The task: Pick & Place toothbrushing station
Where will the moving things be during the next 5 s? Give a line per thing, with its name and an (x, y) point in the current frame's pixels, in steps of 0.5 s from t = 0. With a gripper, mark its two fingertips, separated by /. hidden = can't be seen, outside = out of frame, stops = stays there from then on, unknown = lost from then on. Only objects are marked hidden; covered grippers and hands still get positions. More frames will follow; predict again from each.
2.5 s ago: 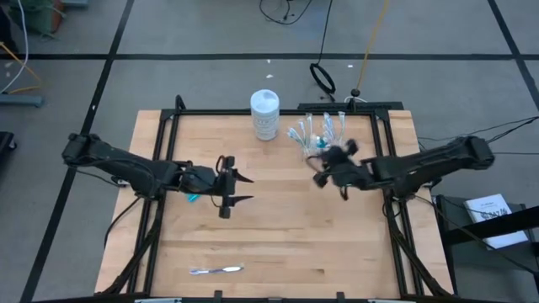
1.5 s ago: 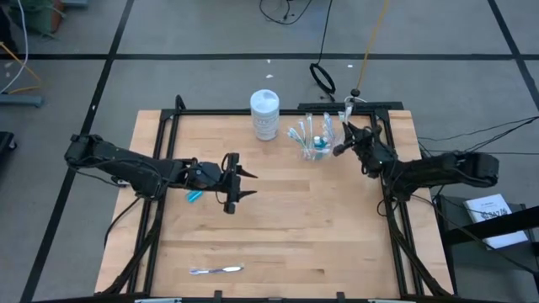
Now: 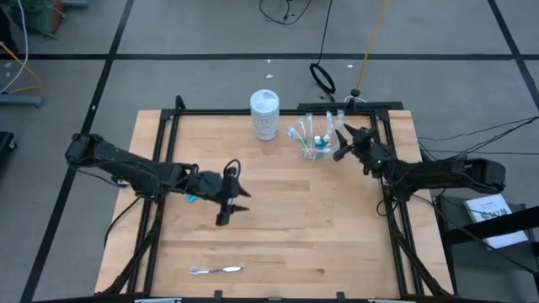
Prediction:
small teal bottle with white cap: (197, 192) (197, 192) (197, 192) (197, 192) (197, 192) (197, 192) (195, 192) hidden (256, 168) (259, 172) (260, 174)
purple and white toothbrush: (216, 270) (216, 270) (216, 270) (216, 266) (216, 260) (216, 255) stops
robot's left gripper: (251, 196)/(249, 209) (239, 242)/(237, 255) (217, 266)/(213, 279) (210, 232)/(210, 245) (198, 181)/(204, 191) (199, 182)/(204, 191) (203, 186)/(206, 191) (249, 170)/(251, 175) (262, 161)/(263, 167) (264, 167)/(264, 173) (264, 169)/(264, 176)
robot's right gripper: (336, 130)/(343, 125) (334, 133)/(341, 127) (334, 148)/(338, 139) (335, 148)/(339, 139) (335, 148)/(339, 139) (335, 148)/(339, 139) (335, 148)/(339, 139) (329, 152)/(333, 142) (285, 171)/(286, 161) (264, 180)/(265, 165) (253, 180)/(255, 164)

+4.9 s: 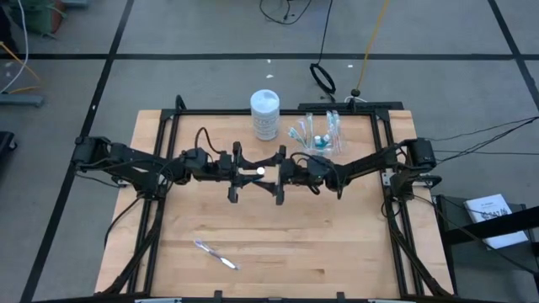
small teal bottle with white cap: (260, 174) (260, 174) (260, 174) (271, 171) (312, 159) (322, 146) (324, 140) (323, 142) stops
robot's left gripper: (264, 169)/(264, 176) (264, 170)/(264, 177) (264, 169)/(264, 177) (264, 161)/(265, 175) (264, 162)/(265, 177) (264, 160)/(265, 176) (263, 157)/(265, 173) (263, 157)/(265, 173) (263, 158)/(265, 173) (261, 196)/(256, 211) (220, 243)/(212, 256)
robot's right gripper: (253, 181)/(255, 164) (254, 179)/(255, 168) (254, 179)/(255, 168) (262, 176)/(264, 167) (316, 166)/(322, 160) (318, 143)/(325, 138) (320, 140)/(326, 135) (317, 142)/(324, 138) (316, 141)/(325, 133) (325, 140)/(331, 132) (326, 158)/(327, 148)

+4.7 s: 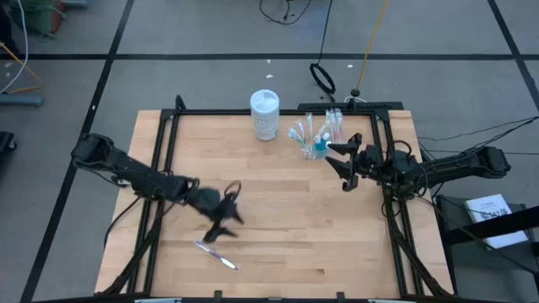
purple and white toothbrush: (216, 255) (216, 255) (221, 253) (246, 239) (265, 223) (271, 212) (272, 206) (284, 187) (305, 157) (321, 133) (313, 134)
robot's left gripper: (245, 223)/(240, 236) (209, 239)/(202, 251) (202, 237)/(199, 244) (232, 225)/(232, 226) (252, 203)/(250, 203) (256, 195)/(255, 196) (258, 193)/(257, 194) (259, 192)/(258, 195) (258, 185)/(257, 197) (258, 185)/(257, 197) (260, 178)/(260, 190)
robot's right gripper: (326, 155)/(328, 144) (326, 158)/(326, 148) (324, 159)/(324, 150) (298, 178)/(297, 169) (262, 198)/(262, 190) (259, 203)/(258, 196) (259, 200)/(259, 199) (261, 196)/(261, 195) (285, 164)/(285, 163) (317, 124)/(317, 124) (300, 123)/(301, 123)

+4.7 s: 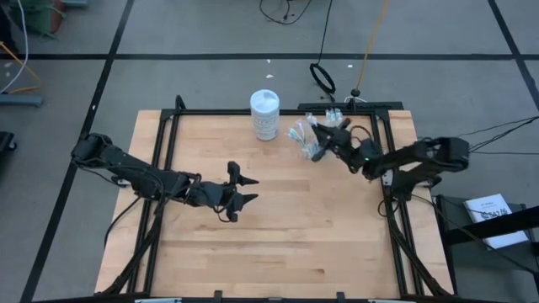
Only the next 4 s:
purple and white toothbrush: (318, 132) (312, 136) (316, 142) stops
robot's left gripper: (259, 183)/(258, 195) (260, 176)/(260, 189) (258, 170)/(260, 183) (258, 170)/(260, 183) (248, 164)/(252, 177) (210, 154)/(214, 168) (198, 163)/(199, 176) (204, 174)/(203, 187) (209, 184)/(207, 198)
robot's right gripper: (312, 123)/(312, 123) (305, 122)/(305, 122) (311, 133)/(312, 132) (314, 139)/(317, 137) (315, 149)/(319, 145) (333, 192)/(333, 191) (347, 204)/(347, 204) stops

